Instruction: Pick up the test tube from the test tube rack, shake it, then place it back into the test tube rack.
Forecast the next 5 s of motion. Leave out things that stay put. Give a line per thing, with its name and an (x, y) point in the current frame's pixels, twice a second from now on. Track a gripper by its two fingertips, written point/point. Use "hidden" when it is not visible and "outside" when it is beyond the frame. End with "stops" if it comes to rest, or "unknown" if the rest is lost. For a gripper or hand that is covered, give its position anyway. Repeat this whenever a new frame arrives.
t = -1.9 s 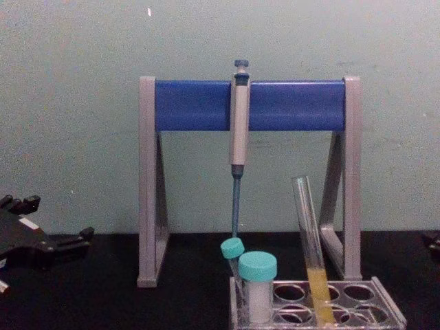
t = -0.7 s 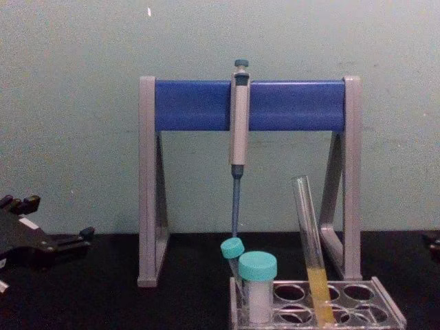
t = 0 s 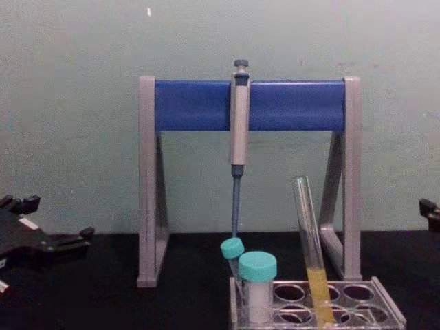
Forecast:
glass test tube with yellow liquid: (314, 257) (314, 257) (314, 257) (314, 257) (314, 257) (314, 257) (314, 257) (315, 257) (316, 256) (316, 256) (316, 241)
robot's right gripper: (426, 206)/outside (364, 179)/(411, 149) (301, 213)/(339, 182) (290, 222)/(326, 197) (287, 227)/(323, 203) (286, 229)/(321, 205) (287, 229)/(321, 206) (294, 222)/(313, 209) (301, 219)/(310, 213) (301, 219)/(310, 213) (304, 201)/(312, 196)

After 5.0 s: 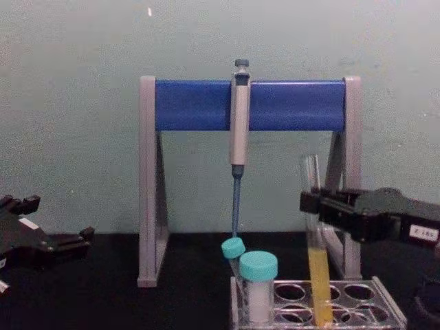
glass test tube with yellow liquid: (316, 241) (344, 179) (354, 160) (343, 157) (323, 162) (386, 190) (367, 182) (349, 175) (358, 176) (393, 185) (368, 182)
robot's right gripper: (304, 201)/(312, 196) (332, 137)/(341, 133) (357, 114)/(368, 110) (341, 117)/(351, 112) (317, 115)/(326, 111) (371, 140)/(379, 135) (383, 130)/(393, 123) (337, 115)/(346, 112) (349, 131)/(355, 128) (379, 142)/(388, 135) (338, 118)/(348, 113)

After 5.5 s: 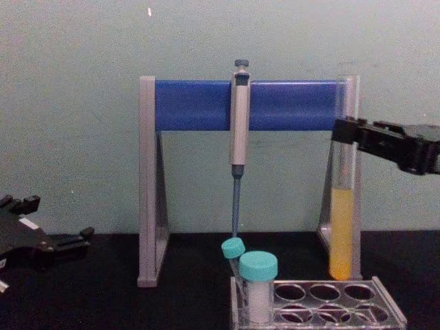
glass test tube with yellow liquid: (344, 178) (347, 164) (351, 150) (342, 164) (340, 181) (333, 203) (329, 222) (326, 237) (323, 246) (320, 254) (318, 256)
robot's right gripper: (335, 126)/(342, 123) (370, 130)/(379, 124) (344, 107)/(354, 102) (337, 119)/(346, 116) (335, 137)/(343, 133) (327, 158)/(336, 153) (322, 179)/(331, 174) (318, 195)/(326, 190) (313, 208)/(321, 202) (310, 216)/(318, 211) (309, 220)/(317, 215)

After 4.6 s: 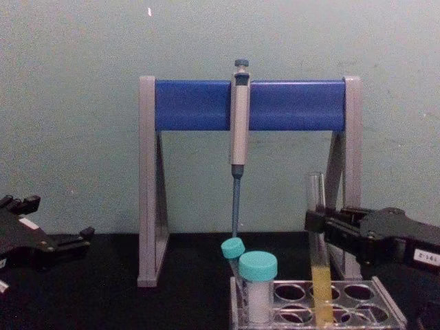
robot's right gripper: (310, 217)/(318, 212) (310, 220)/(317, 215) (310, 220)/(318, 214) (304, 223)/(319, 213) (296, 229)/(327, 208) (313, 181)/(349, 160) (387, 184)/outside (393, 249)/outside stops

